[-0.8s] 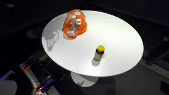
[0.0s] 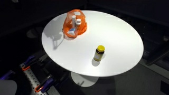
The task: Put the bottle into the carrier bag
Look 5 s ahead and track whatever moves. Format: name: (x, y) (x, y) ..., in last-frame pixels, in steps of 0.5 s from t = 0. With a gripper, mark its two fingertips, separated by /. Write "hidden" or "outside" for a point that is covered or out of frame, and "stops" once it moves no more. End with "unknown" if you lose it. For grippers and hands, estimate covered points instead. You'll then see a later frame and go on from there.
black two-finger gripper: outside outside (63, 6)/(58, 2) (73, 13)/(67, 7) (76, 15)/(70, 9) (80, 18)/(74, 11) (91, 29)/(84, 20) (100, 41)/(93, 32) (103, 48)/(97, 39) (104, 52)/(97, 42) (104, 53)/(98, 43)

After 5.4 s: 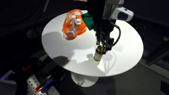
brown bottle with yellow cap: (99, 53) (97, 48) (90, 37) (78, 25) (71, 18) (70, 18) (69, 17) (69, 17) (69, 20) (68, 22) (68, 23)
black two-finger gripper: (104, 54)/(98, 44) (99, 47)/(96, 42) (92, 36)/(89, 31) (80, 22)/(76, 18) (72, 15)/(68, 12) (71, 14)/(67, 11) (71, 13)/(66, 11) (71, 13)/(65, 12) (71, 17)/(65, 17) (70, 19)/(65, 19) (70, 20)/(64, 20)

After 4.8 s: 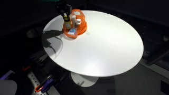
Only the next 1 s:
black two-finger gripper: (69, 20)/(64, 20) (71, 21)/(65, 20) (73, 18)/(63, 17)

